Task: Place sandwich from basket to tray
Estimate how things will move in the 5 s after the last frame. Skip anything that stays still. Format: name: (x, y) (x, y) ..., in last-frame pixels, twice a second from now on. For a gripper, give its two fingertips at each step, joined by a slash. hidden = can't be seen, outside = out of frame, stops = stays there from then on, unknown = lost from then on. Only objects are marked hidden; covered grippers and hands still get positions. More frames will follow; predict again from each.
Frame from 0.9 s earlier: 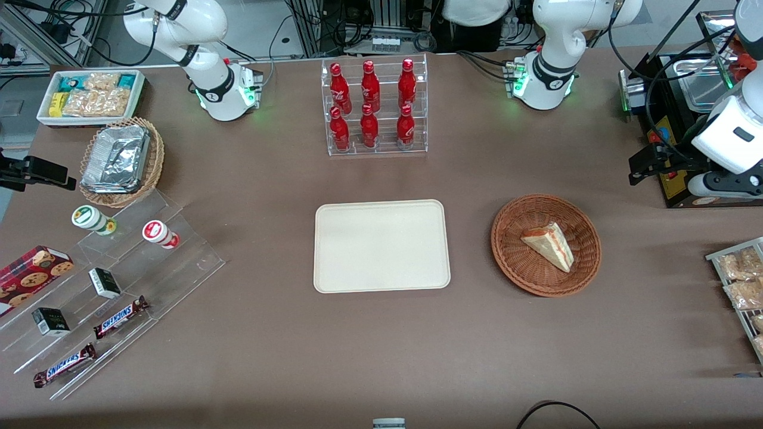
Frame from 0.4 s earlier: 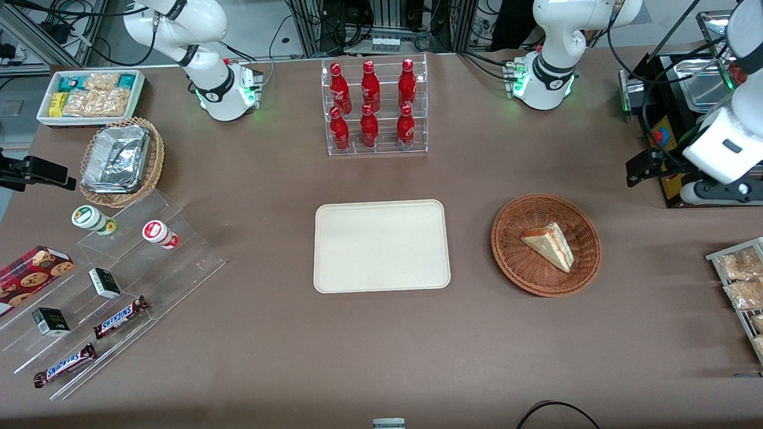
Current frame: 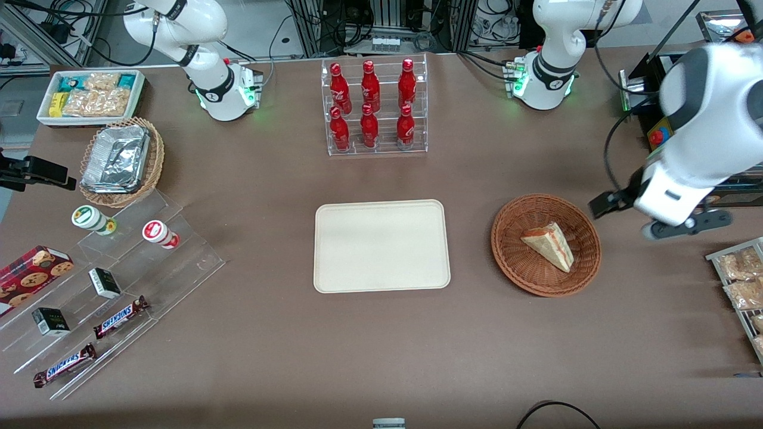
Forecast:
triangular sandwich: (550, 245) (550, 245) (550, 245) (550, 245) (553, 248) (551, 250) (502, 249) (432, 251) (403, 248) (376, 245) (376, 245)
gripper: (596, 215)/(637, 206) (561, 242)/(585, 220) (549, 244)/(569, 222) (538, 247)/(557, 225) (540, 243)/(550, 232) (562, 241)/(567, 235) (496, 229)/(501, 226) (412, 231)/(418, 229) (375, 234)/(380, 234) (373, 232)/(378, 232) (368, 230)/(381, 230)

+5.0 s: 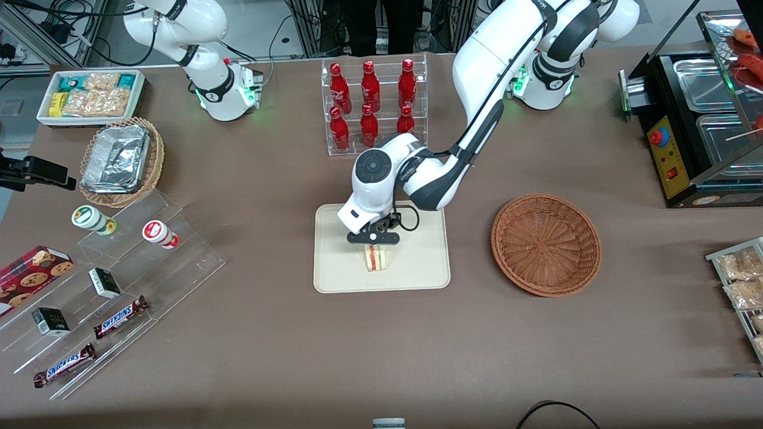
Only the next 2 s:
gripper: (368, 230)/(381, 230) (352, 228)/(386, 226) (411, 243)/(450, 230) (529, 233)/(571, 216) (617, 181)/(668, 177)

